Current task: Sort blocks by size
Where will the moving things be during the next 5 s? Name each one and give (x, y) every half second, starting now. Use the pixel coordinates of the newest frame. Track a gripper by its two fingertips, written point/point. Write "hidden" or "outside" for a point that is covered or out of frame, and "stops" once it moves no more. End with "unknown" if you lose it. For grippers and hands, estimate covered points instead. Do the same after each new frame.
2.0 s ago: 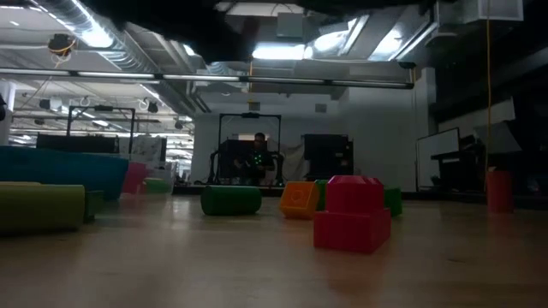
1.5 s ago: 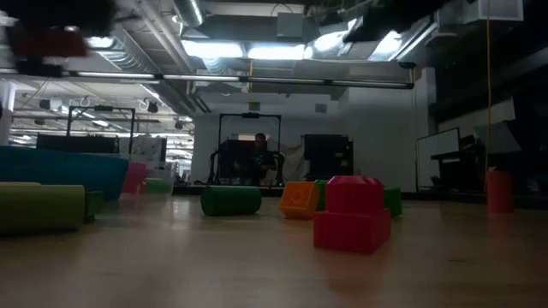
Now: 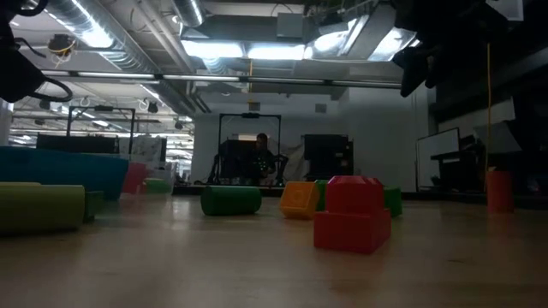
dark green cylinder: (231, 200) (231, 200) (231, 200) (231, 200) (224, 192) (205, 171) (186, 150) hidden hidden hidden hidden
robot's left gripper: outside outside (62, 63)/(85, 30) (204, 124)/(215, 102) (217, 173)/(229, 163) (220, 212)/(229, 208) (220, 187)/(224, 183) outside outside outside (63, 73)/(68, 41)

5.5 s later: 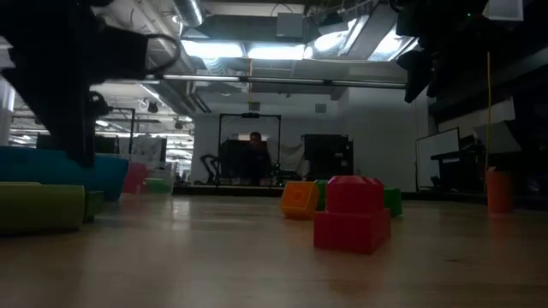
dark green block: (87, 206) (87, 206) (87, 206) (104, 181) (94, 155) (63, 133) (45, 121) hidden hidden hidden hidden
robot's left gripper: (90, 166)/(80, 158) (101, 183)/(85, 177) (85, 203)/(61, 201) (101, 204)/(89, 204) (97, 133)/(94, 126) (35, 123)/(41, 122) (37, 126)/(44, 126) (50, 141)/(58, 142) (54, 148)/(62, 149) (61, 150)/(76, 151) (75, 150)/(90, 149)
robot's right gripper: (431, 88)/(409, 94) (431, 88)/(409, 94) (431, 88)/(409, 94) (431, 88)/(409, 94) (428, 87)/(407, 93) (417, 111)/(396, 116) (411, 100)/(381, 104) (436, 107)/(400, 108) (442, 142)/(405, 135) (437, 182)/(401, 169) (414, 204)/(390, 187)

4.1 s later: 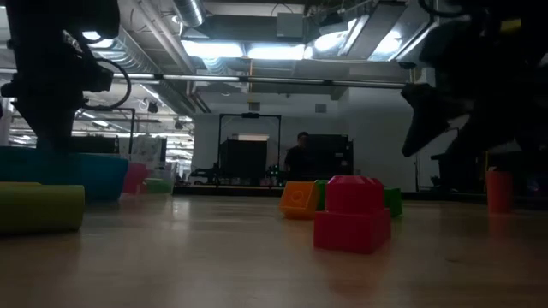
bright green toy brick: (384, 201) (384, 201) (384, 201) (379, 199) (370, 189) (348, 170) (300, 106) (270, 42) (259, 13) (256, 14) (254, 20)
robot's left gripper: (54, 148)/(64, 150) (62, 150)/(78, 151) (78, 150)/(92, 149) (79, 149)/(93, 148) (128, 138)/(140, 130) (199, 87)/(206, 69) (245, 83)/(252, 63) (261, 52)/(259, 26) (268, 20)/outside (269, 27)/outside (278, 32)/(277, 12)
robot's right gripper: (444, 154)/(406, 145) (429, 186)/(398, 172) (408, 208)/(386, 190) (389, 201)/(381, 191) (384, 195)/(383, 194) (362, 173)/(362, 173) (312, 106)/(311, 106) (281, 45)/(281, 45) (268, 8)/(268, 8) (267, 11)/(267, 11) (269, 19)/(269, 18)

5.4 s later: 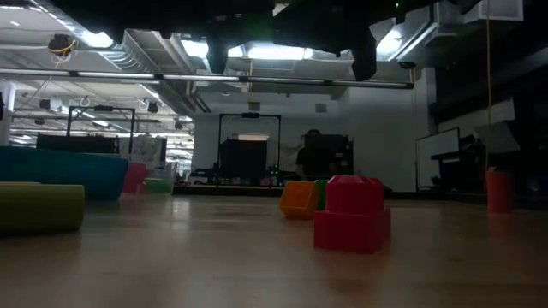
bright green toy brick: (253, 15) (211, 64) (153, 112) (158, 184) stops
red-orange cylinder: (500, 192) (500, 192) (500, 192) (500, 192) (500, 192) (500, 192) (500, 192) (500, 192) (501, 192) (501, 192) (476, 189)
robot's left gripper: (275, 27)/(274, 11) (222, 73)/(227, 67) (153, 120)/(162, 121) (135, 138)/(151, 141) (135, 142)/(152, 145) (137, 143)/(153, 146) (137, 143)/(153, 146) (137, 143)/(153, 146) (137, 143)/(153, 146) (137, 143)/(153, 146) (144, 143)/(159, 145)
robot's right gripper: (272, 27)/(270, 14) (306, 79)/(300, 59) (379, 135)/(360, 120) (436, 128)/(415, 123) (484, 136)/(465, 137) (483, 140)/(467, 143) (499, 159)/(482, 162) (506, 167)/(488, 170) (514, 176)/(495, 179) (520, 184)/(505, 186) (522, 183)/(506, 186)

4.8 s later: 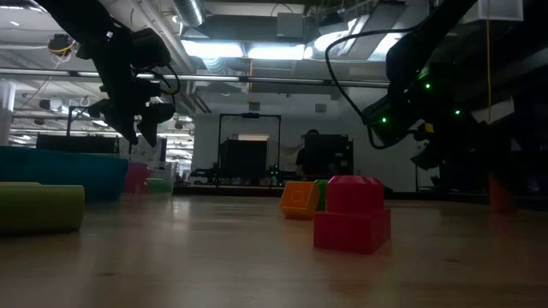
red-orange cylinder: (502, 192) (438, 184) (384, 169) (337, 147) (291, 126) (266, 114) (258, 110) (250, 106) (161, 74) (45, 36) hidden
robot's left gripper: (138, 143)/(153, 146) (164, 139)/(177, 139) (204, 123)/(208, 117) (233, 96)/(235, 85) (262, 116)/(265, 106) (263, 119)/(265, 105) (262, 121)/(263, 110) (262, 118)/(263, 112) (181, 89)/(177, 72) outside outside
robot's right gripper: (520, 184)/(505, 186) (480, 182)/(467, 185) (350, 159)/(344, 158) (287, 123)/(283, 123) (275, 110)/(269, 109) (274, 116)/(268, 112) (262, 103)/(257, 99) (262, 103)/(254, 97) (300, 90)/(282, 84) (311, 78)/(291, 73) (323, 83)/(300, 79)

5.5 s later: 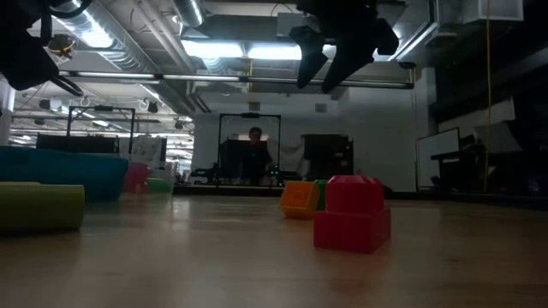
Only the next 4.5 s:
yellow block: (15, 202) (15, 202) (15, 202) (15, 202) (15, 202) (16, 202) (17, 202) (20, 197) (24, 190) hidden
robot's left gripper: outside outside (81, 86)/(101, 58) (133, 70)/(147, 30) (47, 109)/(65, 87) outside/(1, 163) outside/(8, 207) outside/(4, 210) (44, 164)/(52, 156) outside
robot's right gripper: (324, 83)/(301, 80) (340, 89)/(314, 87) (340, 89)/(314, 87) (340, 89)/(314, 87) (339, 89)/(314, 87) (339, 89)/(314, 87) (339, 89)/(314, 87) (347, 90)/(320, 89) (396, 67)/(364, 69) (417, 68)/(388, 75)

